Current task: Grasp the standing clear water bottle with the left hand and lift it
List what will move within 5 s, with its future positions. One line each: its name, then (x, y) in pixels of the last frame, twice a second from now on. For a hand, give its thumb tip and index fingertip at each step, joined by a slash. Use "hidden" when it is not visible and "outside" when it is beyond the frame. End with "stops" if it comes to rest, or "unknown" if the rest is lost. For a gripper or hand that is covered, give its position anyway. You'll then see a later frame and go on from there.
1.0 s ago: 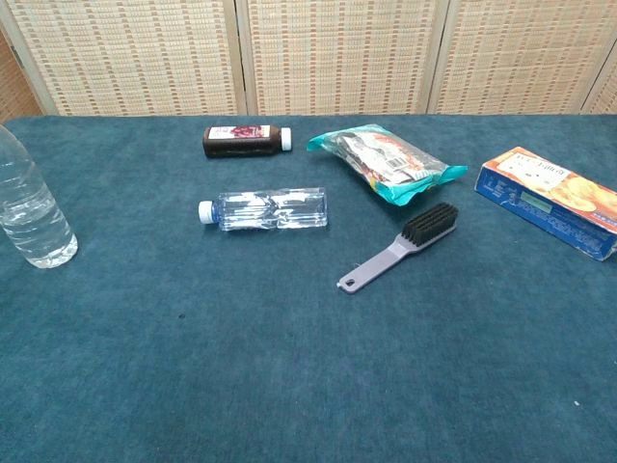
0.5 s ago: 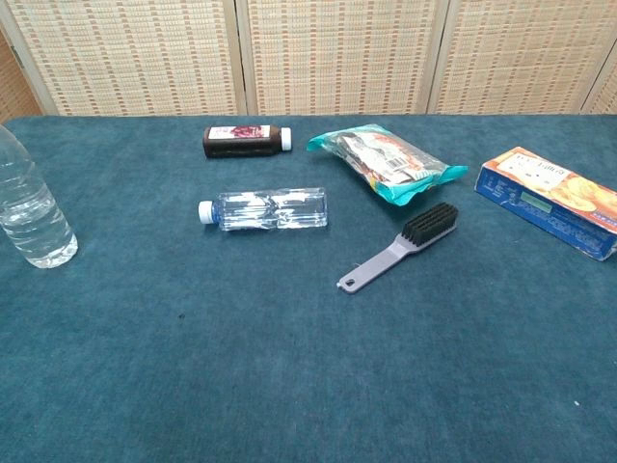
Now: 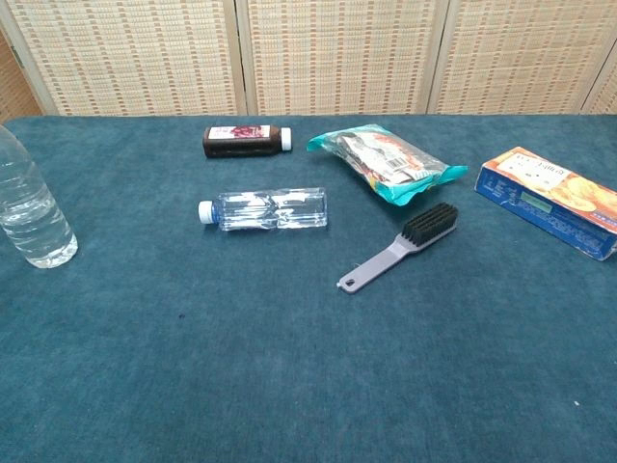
large clear water bottle: (21, 193) (21, 193) (26, 188) (35, 181) (44, 179) (41, 179) (41, 175) (24, 158) (17, 142) (46, 148) (15, 156)
left robot hand: outside outside outside (39, 178)/(30, 134) (55, 186)/(40, 131) (54, 189)/(39, 138) (51, 177)/(46, 137) (32, 158)/(36, 128) (22, 141)/(29, 115) (35, 130)/(52, 107) (25, 157)/(33, 128)

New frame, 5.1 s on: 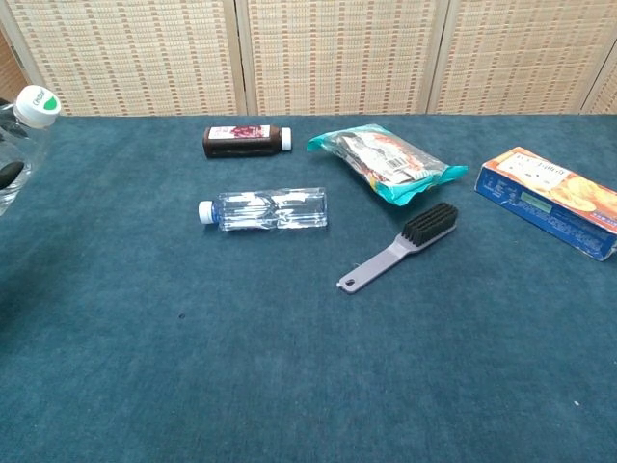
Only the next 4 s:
large clear water bottle: (6, 157) (28, 162) (20, 154) (17, 133) (21, 161) (23, 155) (29, 190) stops
left robot hand: (22, 165)/(27, 134) (33, 156)/(47, 123) (19, 145)/(32, 112) (29, 139)/(40, 97) (33, 164)/(43, 124) (30, 156)/(37, 113) (28, 186)/(26, 137) (10, 200)/(7, 145) outside

